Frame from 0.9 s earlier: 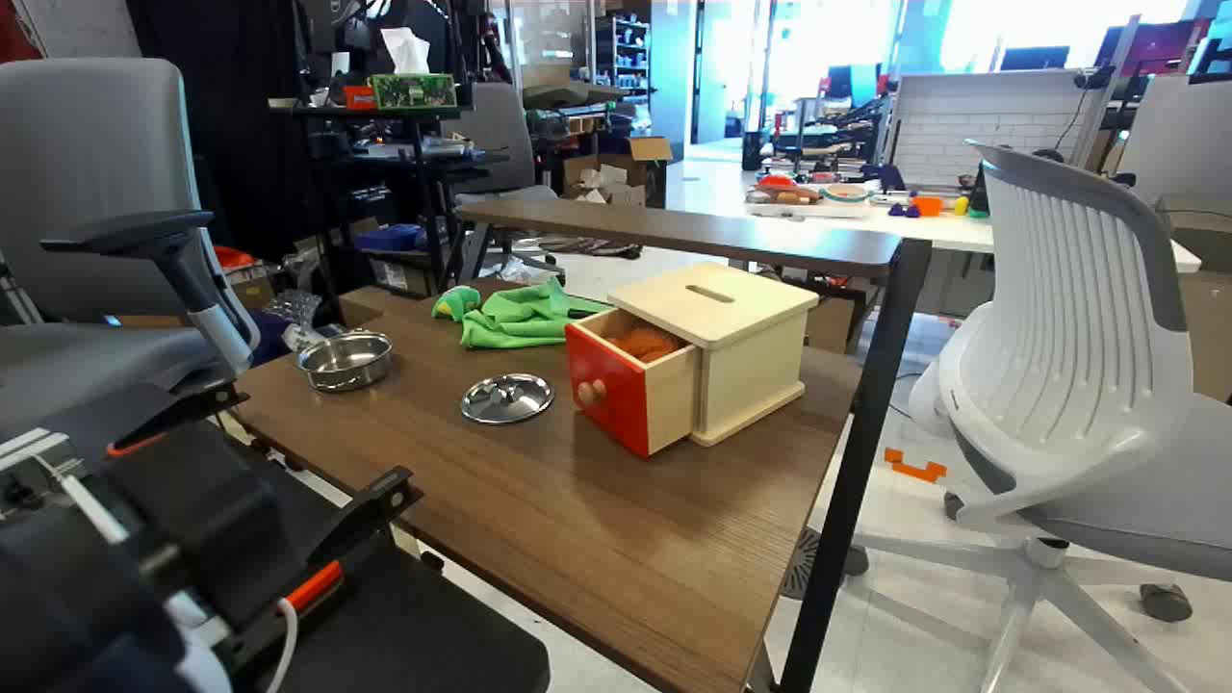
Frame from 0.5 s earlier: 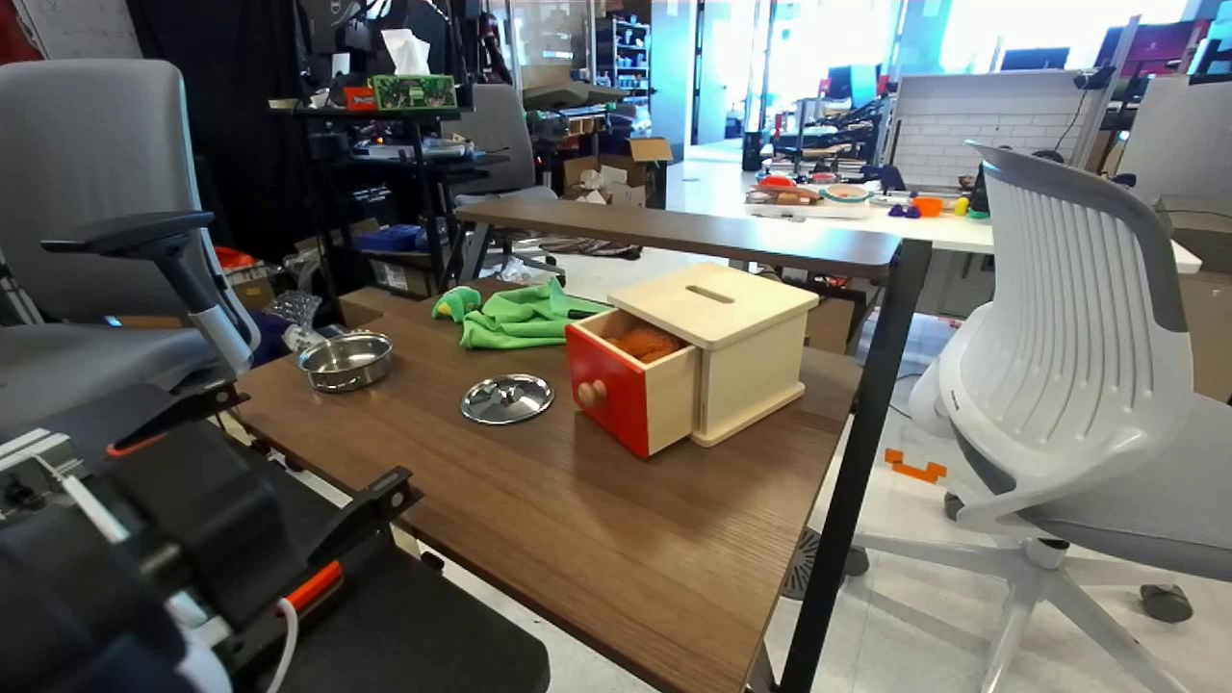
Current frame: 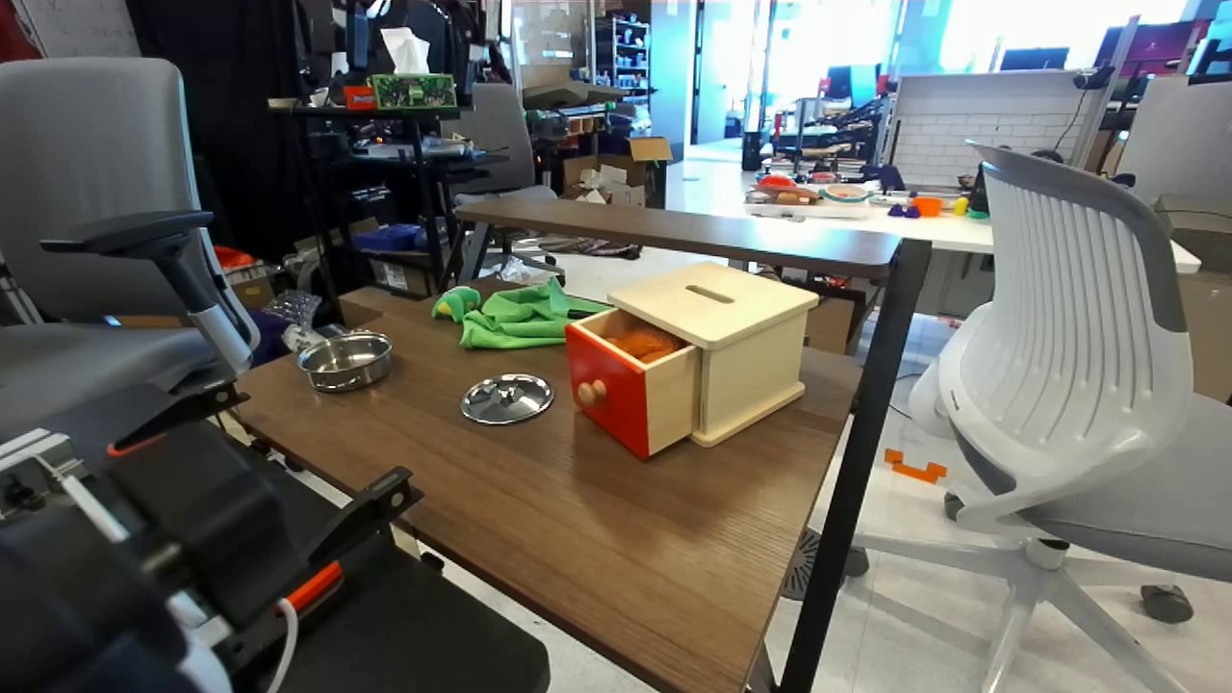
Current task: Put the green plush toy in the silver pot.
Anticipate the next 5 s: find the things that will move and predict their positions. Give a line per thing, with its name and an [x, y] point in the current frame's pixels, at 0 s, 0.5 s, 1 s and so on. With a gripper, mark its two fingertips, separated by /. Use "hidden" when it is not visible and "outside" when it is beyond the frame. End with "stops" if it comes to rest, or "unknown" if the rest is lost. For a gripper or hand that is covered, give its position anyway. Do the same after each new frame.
gripper: [462, 94]/[363, 69] [443, 187]/[354, 169] [454, 228]/[375, 222] [464, 235]/[390, 235] [465, 242]/[392, 242] [473, 273]/[405, 274] [482, 271]/[420, 275] [481, 275]/[421, 280] [479, 287]/[420, 290] [475, 309]/[432, 312] [465, 308]/[451, 309]

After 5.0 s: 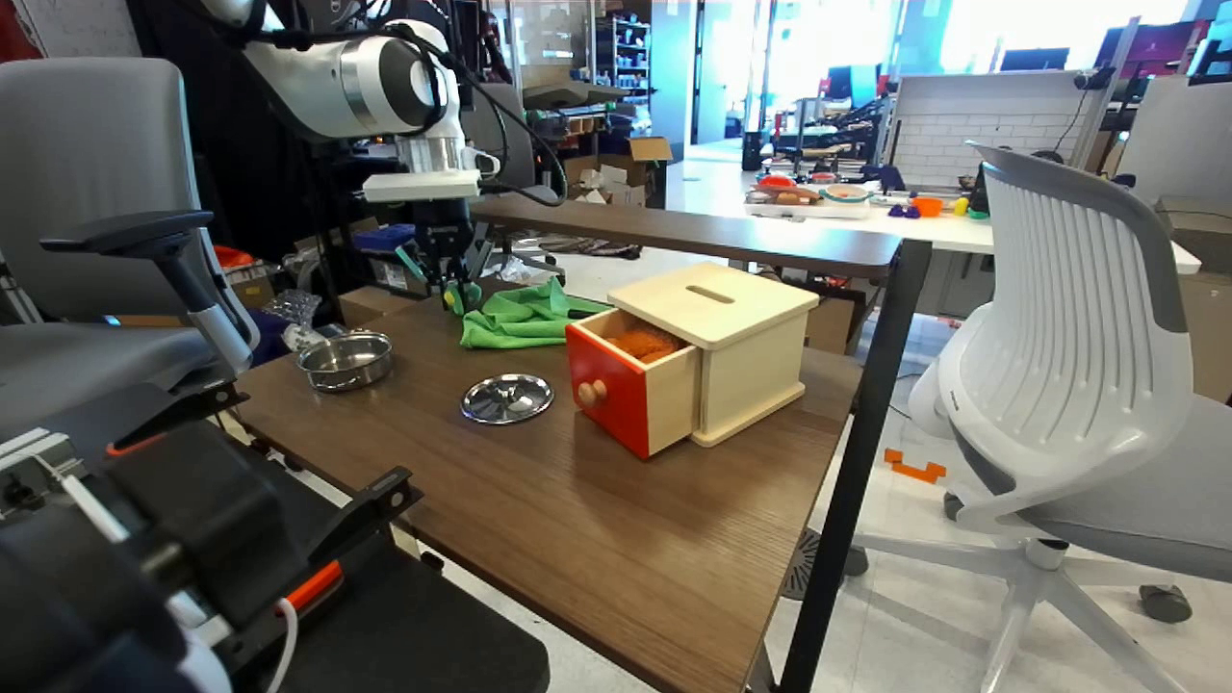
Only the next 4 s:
green plush toy: [460, 298] [429, 257] [356, 255] [310, 275] [341, 296] [361, 305] [355, 298] [338, 300] [331, 316]
gripper: [465, 308]/[451, 309] [436, 269]/[425, 271] [357, 250]/[343, 252] [314, 290]/[297, 292] [350, 319]/[332, 321] [369, 322]/[353, 323] [359, 308]/[344, 309] [340, 315]/[325, 316] [335, 331]/[319, 333]

